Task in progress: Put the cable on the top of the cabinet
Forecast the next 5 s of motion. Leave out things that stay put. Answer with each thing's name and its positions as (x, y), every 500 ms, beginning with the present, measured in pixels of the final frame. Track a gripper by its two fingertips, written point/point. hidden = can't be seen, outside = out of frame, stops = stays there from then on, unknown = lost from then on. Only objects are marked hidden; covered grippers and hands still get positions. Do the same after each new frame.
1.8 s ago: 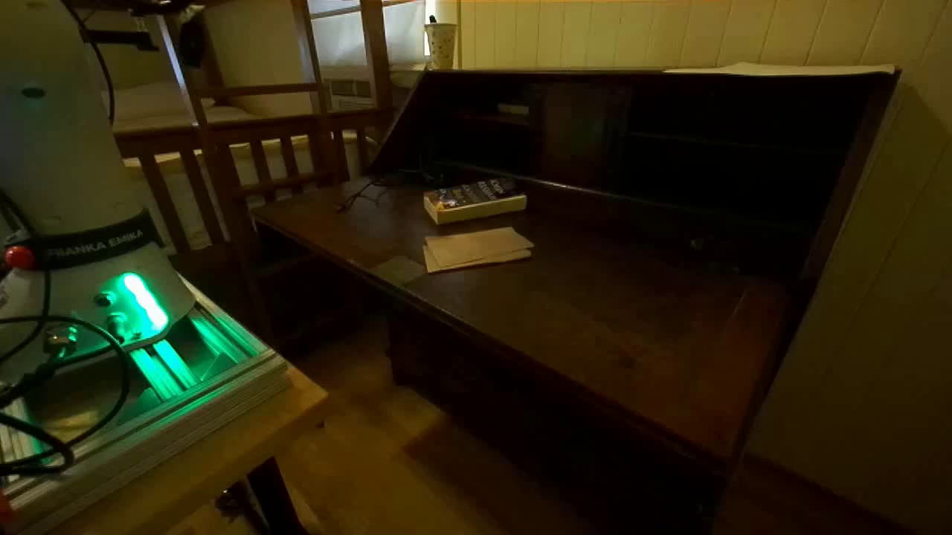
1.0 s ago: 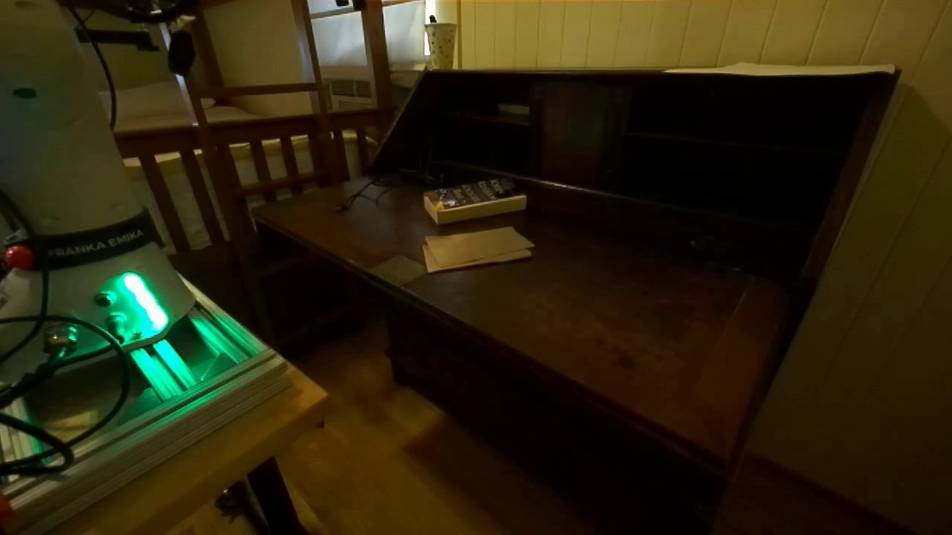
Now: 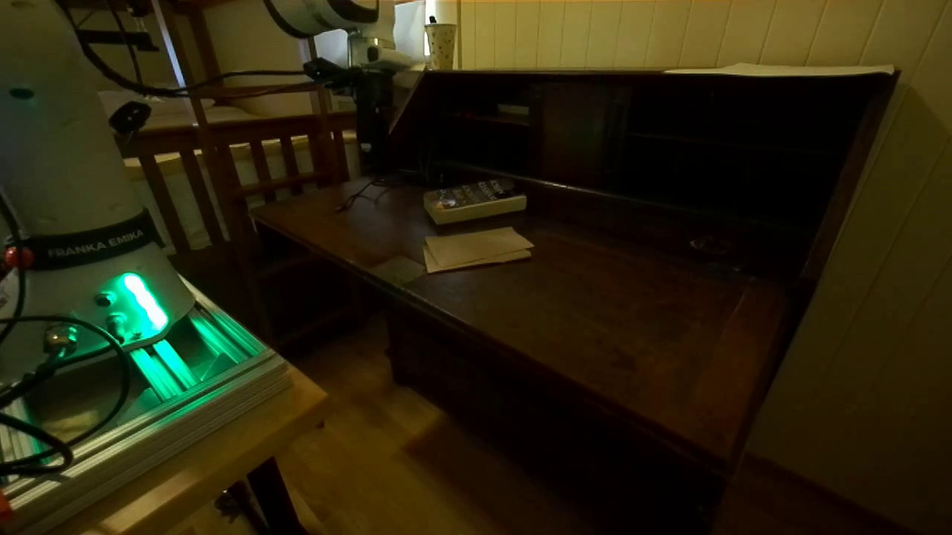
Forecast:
black cable: (396, 184) (396, 184) (396, 184) (396, 184) (396, 184) (398, 183) (402, 181) (423, 145) (445, 108) (456, 91) (489, 80)
black robot gripper: (376, 171)/(366, 160) (406, 182)/(374, 173) (422, 172)/(389, 165) (425, 174)/(395, 168) (414, 182)/(403, 178) (417, 176)/(410, 173) (422, 168)/(416, 165) outside outside outside outside

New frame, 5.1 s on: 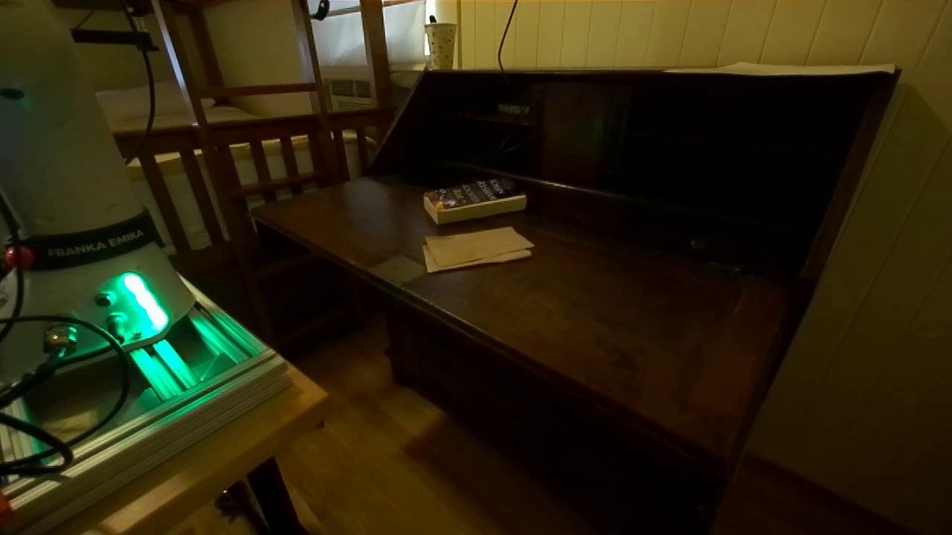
black cable: (500, 77) (522, 65) (529, 60) (531, 43) (506, 56) (500, 63) (503, 63) (518, 58) (544, 46) (540, 62) (543, 62)

